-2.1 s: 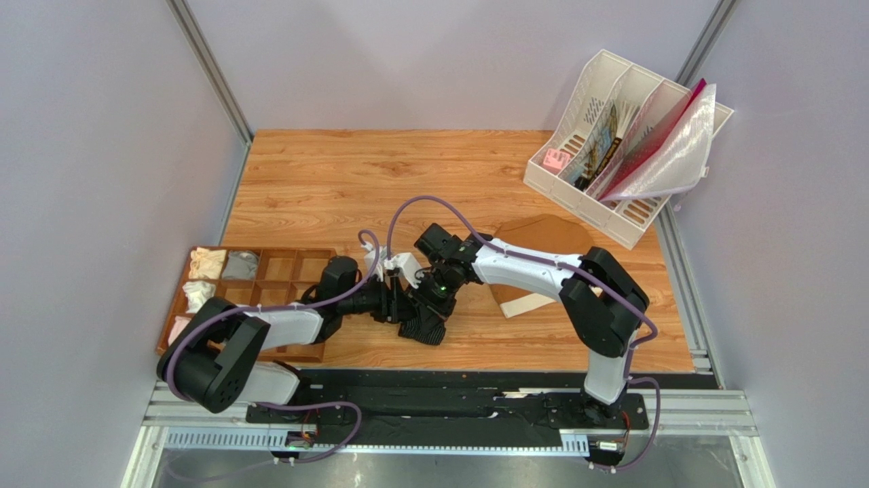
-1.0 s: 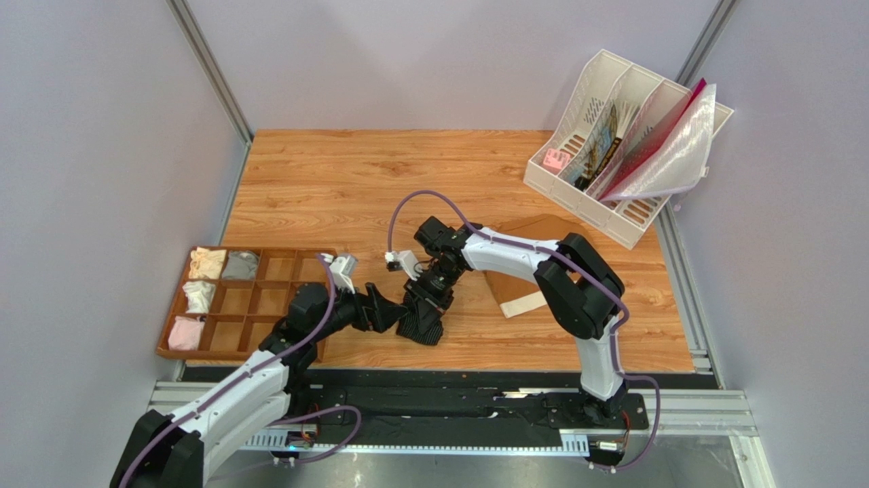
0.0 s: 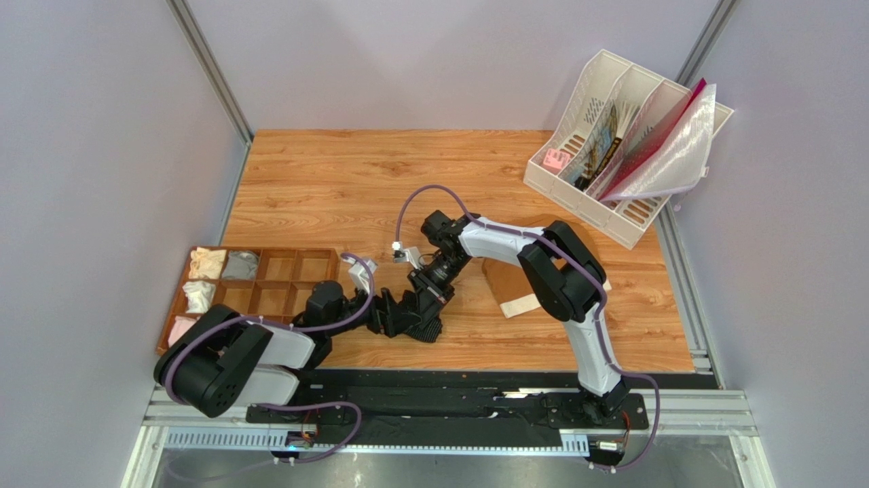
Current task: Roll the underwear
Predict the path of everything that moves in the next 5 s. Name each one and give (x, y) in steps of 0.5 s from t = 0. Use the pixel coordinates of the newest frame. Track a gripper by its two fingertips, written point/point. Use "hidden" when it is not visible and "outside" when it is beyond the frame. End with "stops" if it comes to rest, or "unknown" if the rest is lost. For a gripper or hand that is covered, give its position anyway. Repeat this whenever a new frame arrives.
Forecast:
black striped underwear: (420, 319) (421, 319) (426, 313) (430, 312) (429, 314) (429, 319) (438, 316) (436, 308) stops
robot's left gripper: (403, 309)/(420, 317) (411, 314)/(415, 316) (419, 310)/(420, 310) (421, 310)/(421, 310) (418, 310)/(419, 311) (409, 299)/(423, 302) (391, 294)/(410, 294) (397, 310)/(413, 306) (408, 309)/(419, 305) (417, 307)/(427, 303) (422, 306)/(429, 304)
robot's right gripper: (424, 324)/(424, 324) (425, 322)/(425, 322) (425, 318)/(440, 302) (432, 305)/(452, 289) (432, 313)/(444, 305) (438, 321)/(438, 321) (450, 318)/(450, 318) (443, 311)/(443, 311) (439, 311)/(439, 311) stops

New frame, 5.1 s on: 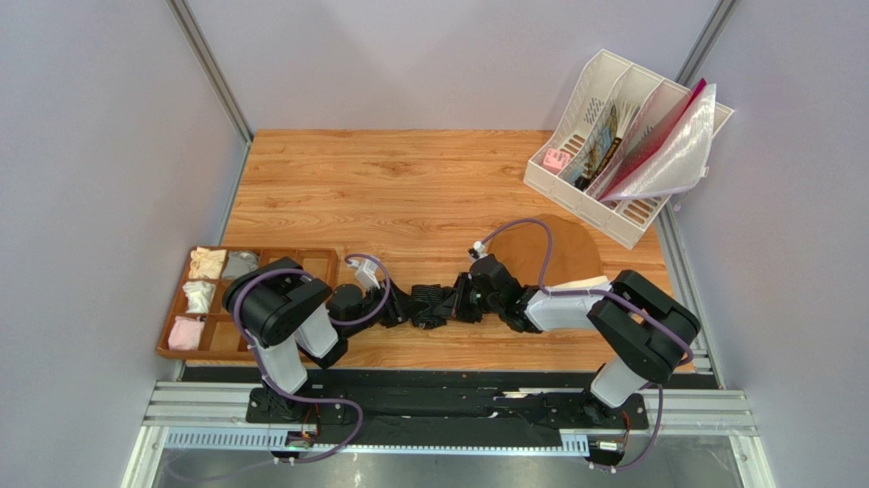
black striped underwear: (432, 306) (428, 302) (413, 297) (374, 288) (354, 262) (338, 254) (331, 256) (327, 256) (322, 258) (317, 259) (313, 260)
robot's left gripper: (422, 306)/(429, 304) (430, 301)/(433, 300) (409, 300)/(413, 301) (369, 286)/(373, 285) (348, 258)/(353, 257) (331, 253)/(336, 252) (321, 254)/(326, 254) (317, 254)/(322, 253) (311, 255)/(317, 255) (306, 257)/(311, 256) (306, 260)/(311, 259)
robot's right gripper: (435, 313)/(435, 313) (435, 311)/(445, 313) (459, 286)/(481, 288) (463, 286)/(485, 286) (464, 294)/(485, 292) (470, 293)/(490, 290) (472, 295)/(493, 292) stops

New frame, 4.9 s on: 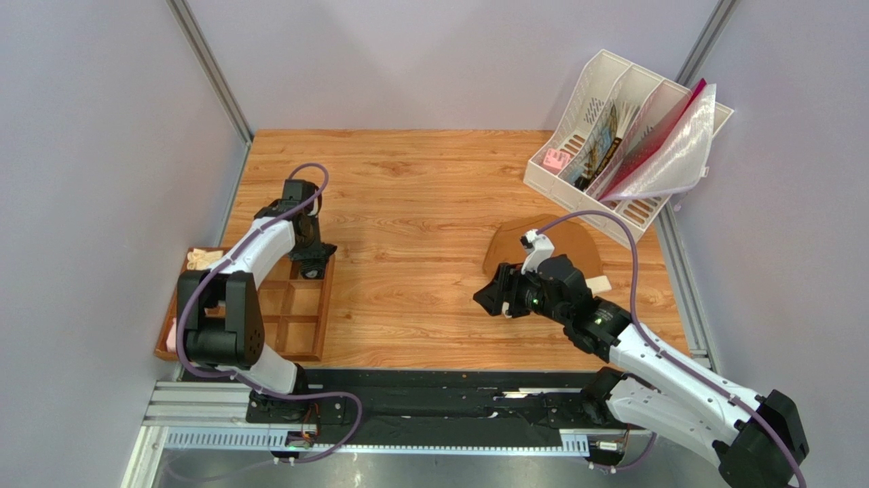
robot's left gripper: (306, 260)/(311, 259) (305, 262)/(310, 261) (305, 263)/(310, 263) (305, 265)/(310, 265) (297, 269)/(318, 269) (291, 265)/(318, 264) (297, 242)/(314, 240) (308, 251)/(322, 249) (307, 259)/(321, 256) (301, 259)/(325, 254) (301, 230)/(333, 226)
robot's right gripper: (475, 297)/(496, 294) (476, 298)/(497, 295) (478, 296)/(499, 292) (480, 297)/(502, 294) (483, 297)/(505, 293) (484, 297)/(506, 293) (485, 299)/(507, 295) (484, 300)/(507, 296) (485, 299)/(507, 295) (487, 299)/(511, 296) (504, 289)/(532, 287)

